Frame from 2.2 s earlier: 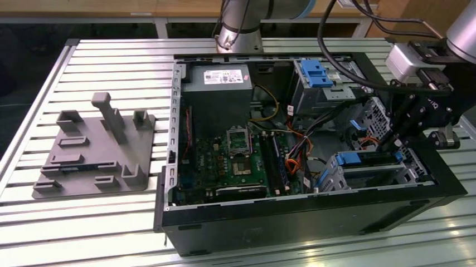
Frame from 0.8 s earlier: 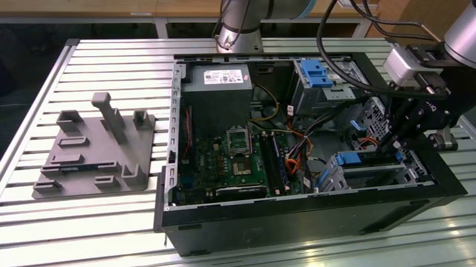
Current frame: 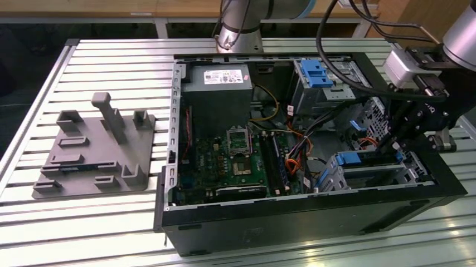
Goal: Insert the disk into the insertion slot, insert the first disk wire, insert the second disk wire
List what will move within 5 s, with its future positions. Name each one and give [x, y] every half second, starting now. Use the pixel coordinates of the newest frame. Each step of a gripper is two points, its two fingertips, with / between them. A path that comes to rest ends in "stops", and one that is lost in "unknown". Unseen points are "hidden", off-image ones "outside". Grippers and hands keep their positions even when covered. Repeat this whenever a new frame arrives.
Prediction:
gripper: [384, 148]/[385, 152] [383, 149]/[385, 152] [383, 150]/[384, 153] [383, 152]/[384, 155] [383, 148]/[387, 156] [389, 139]/[395, 149] [396, 131]/[402, 142] [396, 131]/[402, 141] [396, 131]/[402, 141] [396, 131]/[402, 141] [393, 127]/[400, 137]

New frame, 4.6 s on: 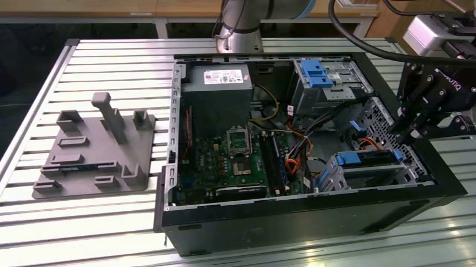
gripper: [396, 131]/[402, 141] [392, 126]/[399, 135] [388, 119]/[394, 128] [386, 116]/[393, 125] [387, 118]/[394, 126] [386, 118]/[394, 127] [383, 116]/[392, 128] [376, 117]/[386, 128] [369, 118]/[378, 129] [367, 121]/[376, 132] [361, 123]/[370, 135]

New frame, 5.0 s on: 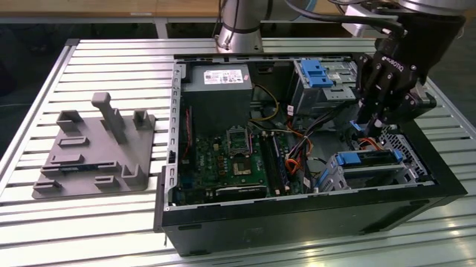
gripper: [361, 123]/[370, 135] [360, 124]/[369, 135] [360, 126]/[369, 137] [359, 127]/[368, 138] [359, 128]/[367, 139] [358, 129]/[367, 140] [358, 130]/[366, 141] [358, 130]/[366, 141] [359, 133]/[363, 138] stops

